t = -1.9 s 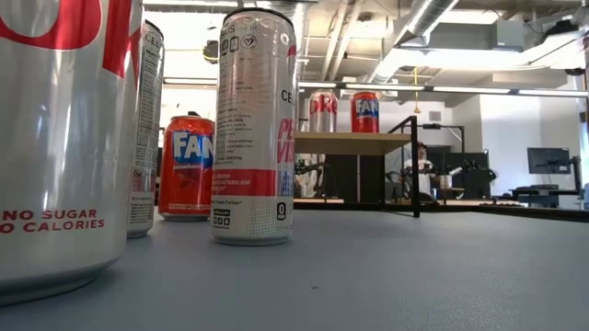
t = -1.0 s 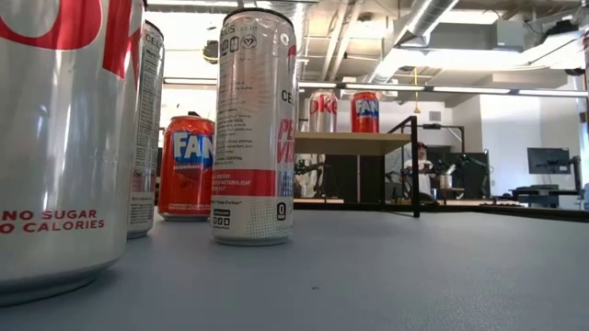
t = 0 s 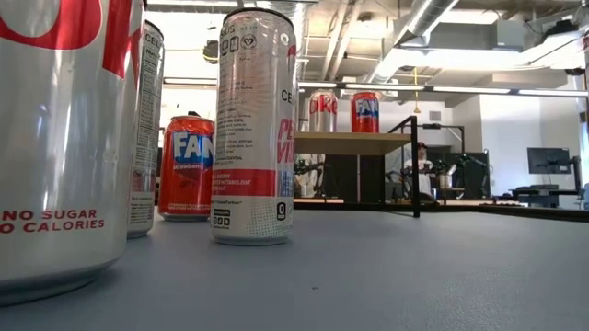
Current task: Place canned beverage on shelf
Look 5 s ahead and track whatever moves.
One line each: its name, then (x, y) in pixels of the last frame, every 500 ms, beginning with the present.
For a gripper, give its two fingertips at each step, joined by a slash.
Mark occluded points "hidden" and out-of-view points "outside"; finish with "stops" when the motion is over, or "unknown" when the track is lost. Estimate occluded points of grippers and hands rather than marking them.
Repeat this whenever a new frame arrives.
white Celsius can: (125, 127) (125, 127) (121, 128) (116, 129) (135, 159) (149, 195) (147, 198) (151, 197) (152, 197) (137, 189) (142, 164)
robot's left gripper: outside outside (105, 10)/outside (96, 34)/outside (151, 106)/(116, 92) (123, 121)/(75, 102) (124, 120)/(50, 111) (135, 177)/(56, 173) (126, 210)/(54, 208) (137, 170)/(81, 173) (155, 106)/(109, 117)
robot's right gripper: outside outside outside outside/(345, 6) outside/(346, 5) outside/(351, 0) outside/(350, 1) outside/(358, 8) outside stops

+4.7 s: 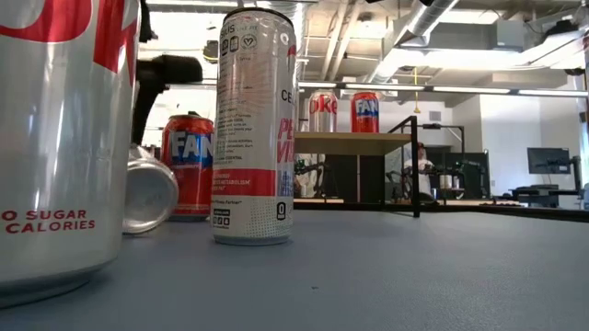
white Celsius can: (129, 184) (151, 151) (174, 119) (160, 122) (146, 138) (146, 142) (147, 147) (149, 153) (144, 175) (136, 195) (136, 195)
robot's left gripper: (138, 148)/(86, 152) (170, 84)/(130, 100) (202, 56)/(175, 69) (169, 78)/(151, 92) (162, 85)/(144, 103) (170, 87)/(148, 107) (172, 79)/(146, 102) (172, 70)/(145, 95) (175, 60)/(149, 88) outside outside
robot's right gripper: outside outside outside outside outside outside outside outside outside outside (177, 11)/(199, 34)

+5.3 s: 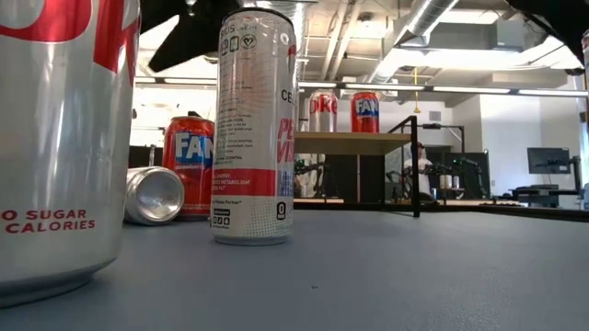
white Celsius can: (136, 195) (141, 195) (147, 195) (154, 196) (160, 197) (159, 193) (156, 182) (154, 172) (170, 130) (248, 44) (356, 35)
red Fanta can: (190, 168) (192, 168) (193, 168) (228, 167) (306, 178) (345, 195) stops
white Celsius can: (255, 127) (255, 127) (255, 127) (255, 127) (262, 126) (270, 125) (264, 126) (257, 127) stops
robot's right gripper: (123, 50)/(156, 71) (134, 164)/(167, 168) (138, 182)/(170, 185) (162, 200)/(186, 203) (198, 192)/(215, 195) (155, 190)/(186, 198) (163, 199)/(183, 202) (129, 174)/(154, 175) (152, 158)/(174, 156) (221, 30)/(234, 40) (348, 12)/(358, 31)

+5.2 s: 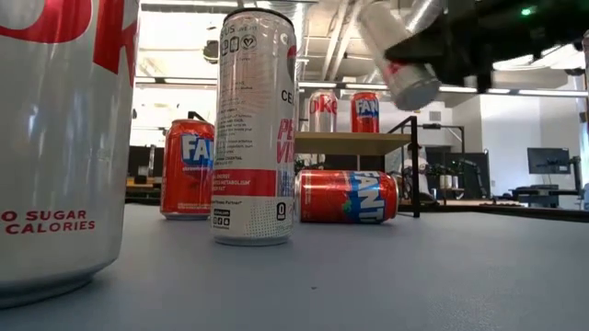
white Celsius can: (399, 55) (440, 123) (445, 145) (443, 149) (439, 155) (428, 164) (422, 169) (396, 177) (366, 200) stops
robot's right gripper: (393, 57)/(404, 70) (431, 129)/(446, 137) (434, 149)/(451, 156) (426, 162)/(445, 166) (427, 158)/(448, 162) (416, 167)/(442, 171) (409, 176)/(435, 178) (410, 175)/(435, 177) (409, 165)/(432, 167) (355, 62)/(374, 63) (345, 139)/(356, 131)

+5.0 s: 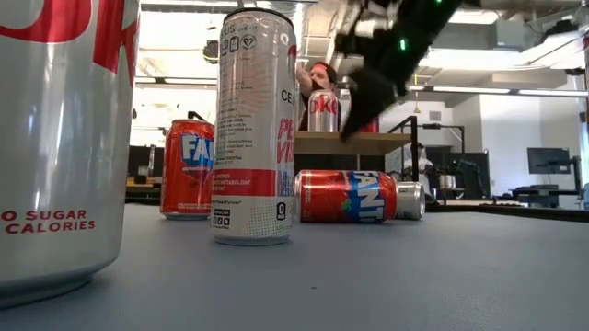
white Celsius can: (366, 200) (366, 200) (369, 200) (375, 200) (393, 200) (388, 201) (383, 201) (378, 201) (370, 201) (374, 191) (386, 176)
robot's right gripper: (345, 139)/(356, 131) (365, 177)/(375, 162) (380, 213)/(387, 198) (387, 208)/(390, 198) (405, 180)/(409, 175) (416, 139)/(419, 139) (358, 114)/(365, 124) (362, 210)/(367, 204) (359, 216)/(361, 209) (352, 173)/(361, 175) (385, 127)/(396, 132)

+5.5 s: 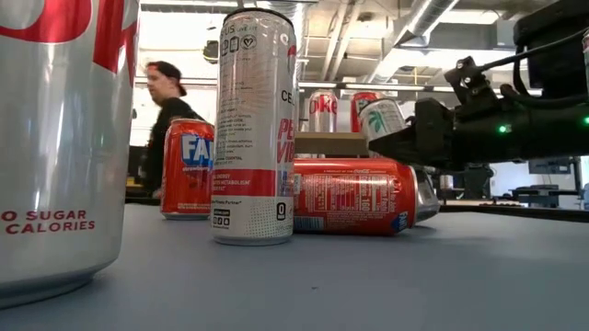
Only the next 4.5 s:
white Celsius can: (399, 161) (403, 160) (352, 200) (347, 200) (344, 200) (341, 200) (338, 200) (335, 179) (378, 122) (416, 114)
robot's right gripper: (381, 154)/(396, 158) (383, 142)/(403, 148) (390, 135)/(409, 143) (351, 55)/(377, 64) (301, 125)/(329, 130) (310, 189)/(339, 184) (303, 204)/(331, 200) (321, 207)/(337, 201) (347, 97)/(368, 98) (403, 89)/(424, 95)

